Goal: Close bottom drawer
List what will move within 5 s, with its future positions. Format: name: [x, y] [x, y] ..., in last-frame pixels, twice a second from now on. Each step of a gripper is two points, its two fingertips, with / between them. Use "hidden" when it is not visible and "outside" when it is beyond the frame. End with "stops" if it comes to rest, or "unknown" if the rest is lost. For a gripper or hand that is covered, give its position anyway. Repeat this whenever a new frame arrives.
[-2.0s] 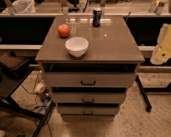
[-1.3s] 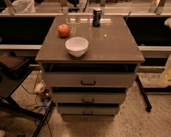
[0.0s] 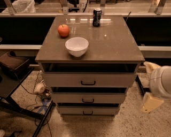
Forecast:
robot gripper with yellow fingers: [145, 63]/[143, 111] [132, 82]/[129, 122] [127, 88]/[124, 125] [126, 89]/[122, 125] [122, 94]/[120, 129] [118, 101]/[116, 133] [114, 102]/[111, 132] [111, 103]/[107, 130] [109, 102]/[106, 130] [108, 102]/[105, 130] [107, 103]/[104, 130]

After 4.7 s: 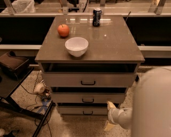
robot gripper with yellow fingers: [108, 102]/[105, 130] [106, 104]/[104, 129] [104, 105]/[102, 129] [102, 106]/[100, 129] [99, 108]/[97, 128] [101, 109]/[100, 128] [100, 109]/[99, 128] [96, 110]/[96, 128] [92, 111]/[92, 128] [90, 111]/[89, 128] [88, 112]/[87, 128]

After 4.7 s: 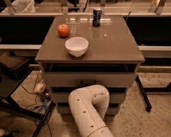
grey drawer with black handle: [88, 109] [88, 109] [88, 109] [88, 109] [88, 109] [88, 110] [88, 111] stops
robot gripper with yellow fingers: [89, 112]/[88, 128] [88, 112]/[87, 128] [88, 112]/[87, 128] [88, 113]/[87, 128] [87, 113]/[87, 128] [87, 114]/[87, 128] [87, 117]/[87, 128] [87, 118]/[87, 129] stops

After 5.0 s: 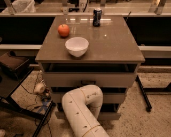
robot gripper with yellow fingers: [87, 119]/[87, 130] [87, 119]/[87, 130] [87, 119]/[87, 130] [87, 118]/[86, 130] [86, 115]/[85, 129] [86, 113]/[84, 128] [86, 113]/[84, 128] [86, 113]/[85, 128] [87, 114]/[85, 128] stops

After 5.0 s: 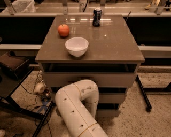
robot gripper with yellow fingers: [87, 115]/[86, 129] [87, 115]/[86, 129] [88, 114]/[86, 129] [88, 113]/[86, 128] [88, 111]/[86, 127] [89, 111]/[87, 127] [89, 111]/[87, 127] [89, 113]/[87, 127] [89, 114]/[87, 127] [88, 116]/[87, 129] [88, 119]/[87, 130]

